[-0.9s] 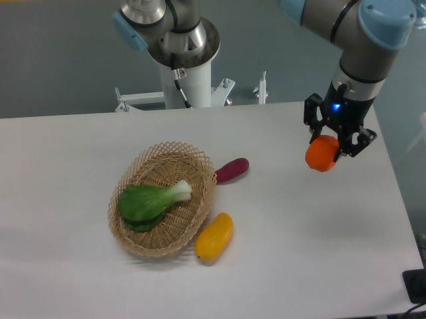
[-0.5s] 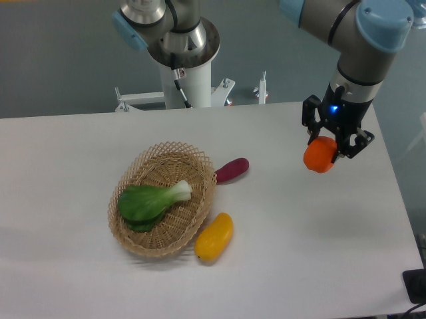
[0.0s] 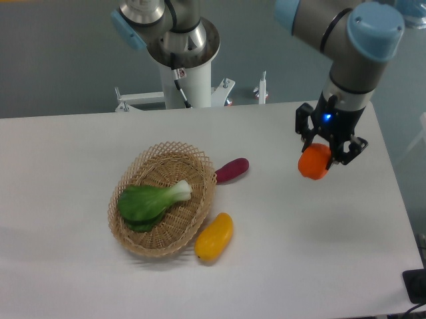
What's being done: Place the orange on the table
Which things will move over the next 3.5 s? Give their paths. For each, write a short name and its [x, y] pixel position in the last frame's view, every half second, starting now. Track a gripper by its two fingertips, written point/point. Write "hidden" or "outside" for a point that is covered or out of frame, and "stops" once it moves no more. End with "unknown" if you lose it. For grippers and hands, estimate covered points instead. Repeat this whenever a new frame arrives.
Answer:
orange fruit: [315, 161] [301, 187] [289, 203] [280, 214] [275, 217] [274, 217] [275, 216] [277, 215]
gripper: [328, 163]/[308, 148] [313, 192]/[291, 181] [299, 208]/[279, 197] [290, 219]/[271, 208] [285, 221]/[267, 209] [285, 221]/[266, 209] [287, 222]/[264, 208] [294, 221]/[263, 202]

